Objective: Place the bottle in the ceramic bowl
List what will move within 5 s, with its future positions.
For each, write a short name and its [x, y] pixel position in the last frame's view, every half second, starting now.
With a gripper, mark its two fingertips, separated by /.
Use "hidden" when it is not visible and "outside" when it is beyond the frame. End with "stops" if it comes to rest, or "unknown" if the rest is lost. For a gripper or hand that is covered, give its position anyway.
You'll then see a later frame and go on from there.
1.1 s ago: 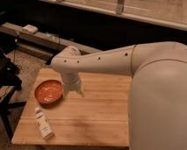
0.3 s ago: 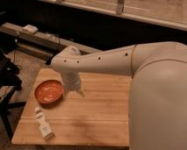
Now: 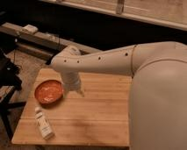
small white bottle: [44, 124] [44, 124] [44, 124] [44, 124] [44, 124] [44, 124] [44, 124] [42, 122] [37, 119] [32, 111] [37, 100]
robot's right gripper: [66, 99]/[84, 97] [66, 99]/[84, 97] [66, 99]/[84, 97] [64, 101]/[82, 98] [46, 116]/[65, 108] [34, 131]/[52, 119] [33, 133]/[51, 122] [36, 132]/[51, 122] [40, 126]/[44, 124] [33, 116]/[34, 115] [38, 101]/[39, 100]

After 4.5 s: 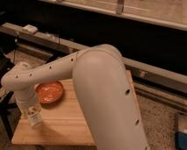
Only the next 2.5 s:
small white bottle: [32, 111] [37, 100] [42, 90] [45, 86] [46, 87] [50, 88]
robot's right gripper: [33, 116]/[34, 115] [38, 101]/[39, 100] [41, 90]/[47, 88] [37, 92]/[54, 85] stops

